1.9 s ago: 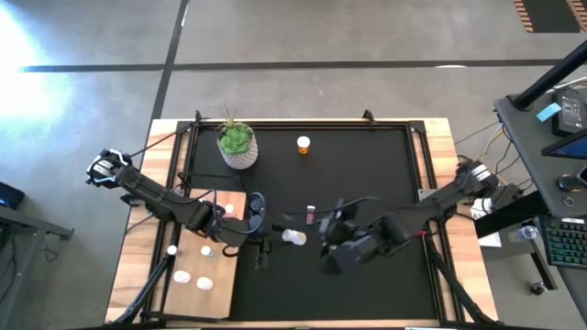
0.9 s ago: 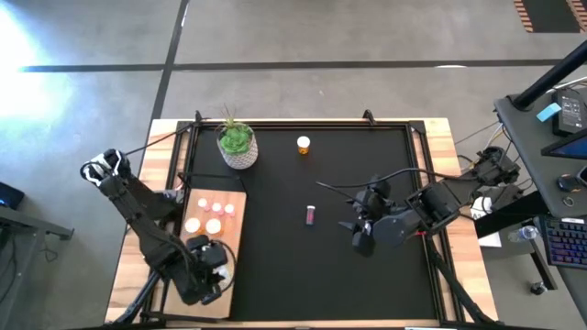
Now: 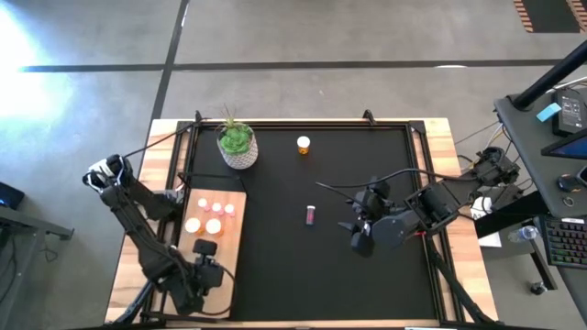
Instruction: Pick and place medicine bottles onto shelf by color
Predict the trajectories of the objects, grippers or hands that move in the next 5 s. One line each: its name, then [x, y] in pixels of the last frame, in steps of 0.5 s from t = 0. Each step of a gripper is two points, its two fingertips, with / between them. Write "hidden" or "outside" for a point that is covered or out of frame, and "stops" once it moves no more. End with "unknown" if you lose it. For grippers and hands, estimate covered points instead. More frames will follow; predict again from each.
left gripper: [208, 287]/[219, 280] [209, 291]/[220, 282] [210, 291]/[221, 282] [208, 293]/[223, 280] [209, 291]/[224, 276] [222, 274]/[234, 259] [254, 250]/[260, 225] [270, 226]/[269, 207] [262, 207]/[260, 188] [254, 187]/[252, 168] [251, 179]/[248, 159]
right gripper: [337, 223]/[345, 202] [337, 223]/[345, 202] [337, 223]/[345, 202] [337, 223]/[345, 202] [337, 223]/[345, 202] [337, 223]/[345, 202] [334, 223]/[342, 202] [324, 223]/[329, 202] [314, 222]/[320, 201] [304, 221]/[311, 200] [303, 222]/[308, 202]

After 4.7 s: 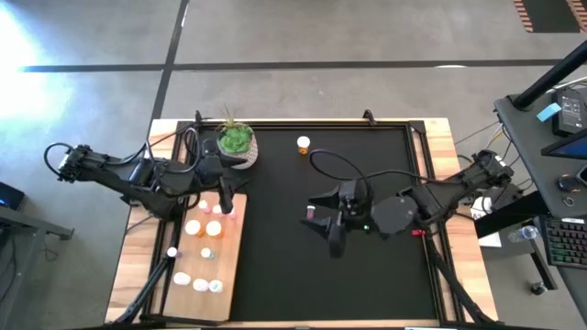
slim purple medicine bottle: [310, 215] hidden hidden hidden hidden hidden hidden [303, 194] [297, 191] stops
left gripper: [251, 180]/[249, 160] [251, 178]/[247, 159] [251, 177]/[246, 158] [251, 176]/[245, 157] [250, 176]/[245, 157] [250, 176]/[245, 157] [253, 181]/[249, 162] [269, 191]/[266, 173] [290, 196]/[285, 178] [295, 198]/[290, 182] [294, 198]/[292, 186]
right gripper: [300, 221]/[307, 200] [304, 223]/[309, 203] [307, 224]/[312, 206] [304, 220]/[317, 212] [303, 218]/[318, 215] [305, 218]/[316, 216] [305, 212]/[314, 208] [302, 200]/[307, 191] [298, 196]/[301, 188] stops

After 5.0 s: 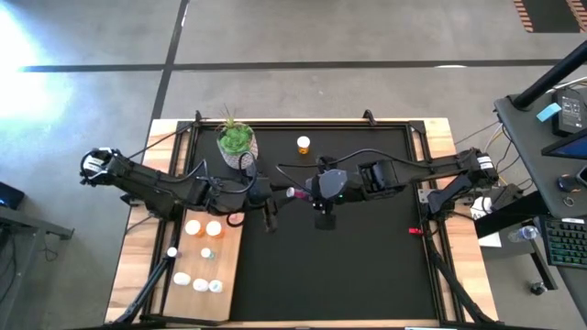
slim purple medicine bottle: [297, 193] [297, 196] [298, 206] hidden hidden hidden hidden hidden hidden hidden hidden
left gripper: [294, 198]/[292, 186] [294, 201]/[293, 190] [293, 210]/[293, 200] [268, 230]/[270, 222] [243, 251]/[247, 244] [227, 263]/[232, 257] [223, 264]/[228, 257] [219, 264]/[225, 257] stops
right gripper: [299, 198]/[301, 190] [305, 197]/[307, 184] [326, 188]/[326, 167] [334, 190]/[335, 169] [343, 191]/[345, 170] [348, 192]/[350, 171] stops

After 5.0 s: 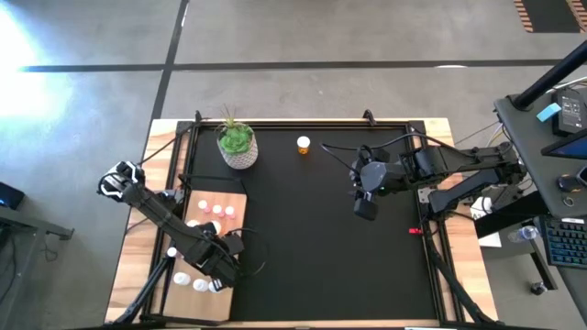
left gripper: [216, 267]/[227, 254] [234, 234]/[238, 217] [253, 205]/[253, 186] [275, 184]/[274, 164] [296, 163]/[295, 142] [305, 155]/[304, 133] stops
right gripper: [347, 192]/[350, 171] [336, 179]/[339, 158] [331, 172]/[334, 151] [332, 173]/[336, 152] [333, 174]/[338, 153] [340, 174]/[345, 156] [349, 174]/[355, 159] [359, 173]/[365, 162] stops

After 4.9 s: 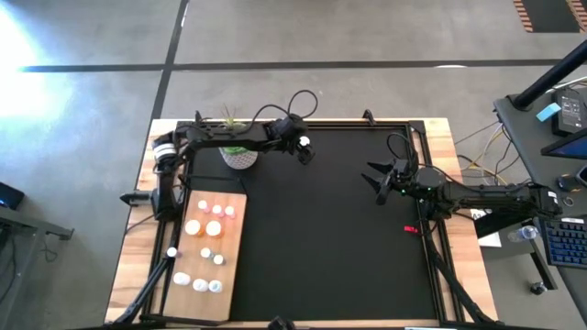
orange bottle with white cap: [304, 145] [304, 145] [304, 145] [306, 149] [299, 176] [281, 210] [258, 220] [238, 228] [232, 228] [229, 229] [228, 230]
left gripper: [308, 154]/[305, 135] [307, 153]/[304, 137] [307, 152]/[304, 139] [307, 156]/[305, 143] [299, 183]/[300, 170] [278, 217]/[283, 205] [254, 226]/[261, 214] [234, 234]/[242, 222] [228, 235]/[237, 224] [225, 235]/[233, 224] [224, 237]/[232, 226]

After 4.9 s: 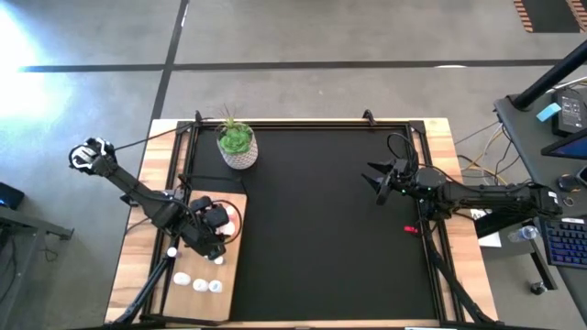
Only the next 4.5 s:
left gripper: [224, 237]/[232, 225] [226, 238]/[234, 227] [224, 241]/[235, 227] [229, 235]/[232, 215] [227, 213]/[224, 191] [213, 203]/[208, 178] [208, 194]/[206, 174] [215, 194]/[214, 189] [221, 197]/[220, 197] [223, 198]/[222, 197]

